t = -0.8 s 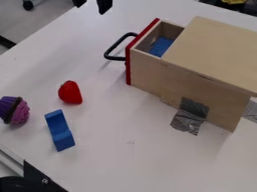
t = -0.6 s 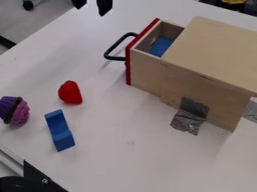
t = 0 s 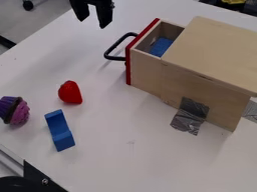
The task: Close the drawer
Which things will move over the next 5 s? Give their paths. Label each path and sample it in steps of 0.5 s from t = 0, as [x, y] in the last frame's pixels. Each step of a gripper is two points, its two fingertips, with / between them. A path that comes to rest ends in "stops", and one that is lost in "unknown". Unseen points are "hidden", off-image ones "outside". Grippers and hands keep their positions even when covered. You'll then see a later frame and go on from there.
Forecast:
wooden drawer with red front and black handle: [168, 60] [168, 60] [168, 60] [168, 60] [168, 60] [168, 60] [173, 62] [182, 65] [193, 69] [201, 72] [206, 73]
black robot gripper: [82, 20]/[103, 28] [81, 23]/[101, 29] [86, 28]/[105, 34] [90, 33]/[109, 39] [92, 37]/[111, 43] [93, 39]/[111, 45] [98, 41]/[116, 47] [105, 43]/[123, 50] [115, 46]/[133, 52] [123, 48]/[141, 54] [140, 44]/[159, 50]

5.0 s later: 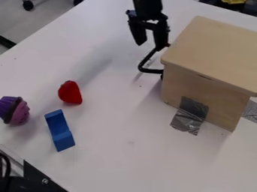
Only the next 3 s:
black robot gripper: [140, 44]/[159, 50] [127, 26]/[146, 33] [114, 13]/[134, 20] [102, 5]/[122, 12] [92, 0]/[113, 9] [90, 4]/[112, 14] [89, 8]/[110, 18]

